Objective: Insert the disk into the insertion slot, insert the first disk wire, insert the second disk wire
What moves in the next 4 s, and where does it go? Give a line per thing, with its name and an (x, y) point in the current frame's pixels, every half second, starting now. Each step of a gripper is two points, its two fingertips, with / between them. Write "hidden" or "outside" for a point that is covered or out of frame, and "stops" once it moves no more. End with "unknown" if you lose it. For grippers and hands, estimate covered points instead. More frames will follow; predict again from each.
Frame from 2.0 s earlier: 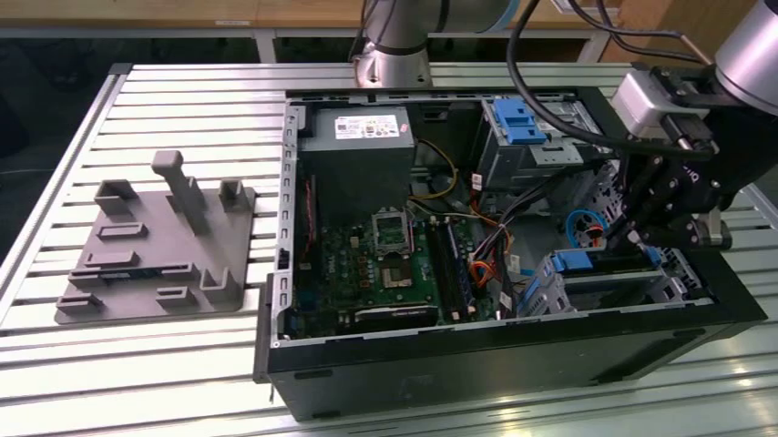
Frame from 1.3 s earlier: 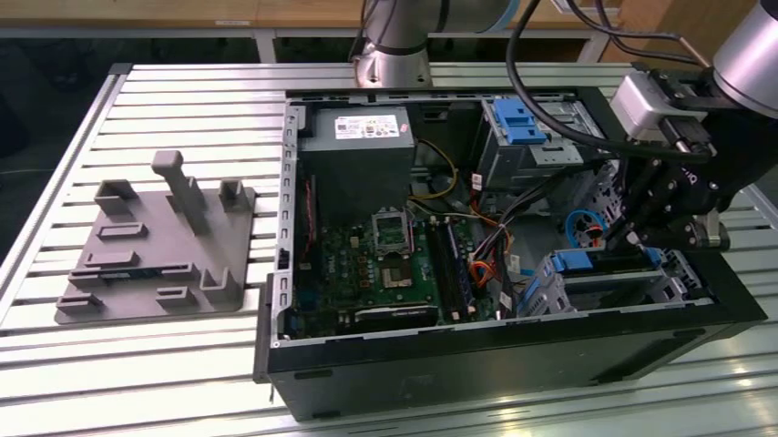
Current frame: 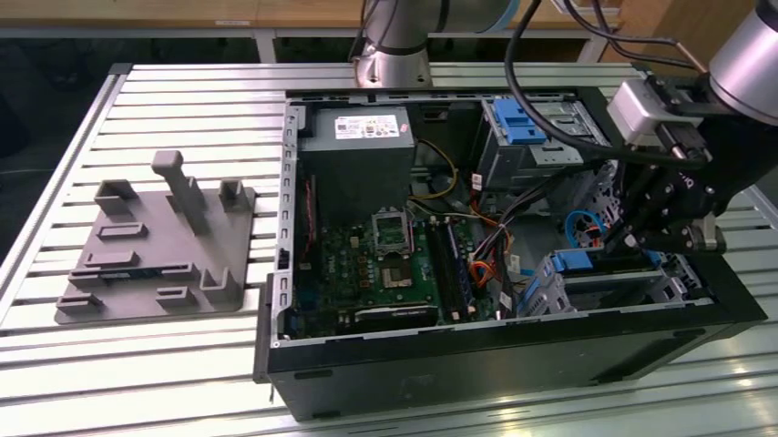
gripper: (611, 249)/(614, 254) (611, 250)/(613, 255) (610, 251)/(613, 256) (609, 253)/(612, 258) (608, 254)/(611, 259) (609, 242)/(618, 261) (616, 226)/(629, 253) (625, 210)/(640, 238) (633, 197)/(648, 224)

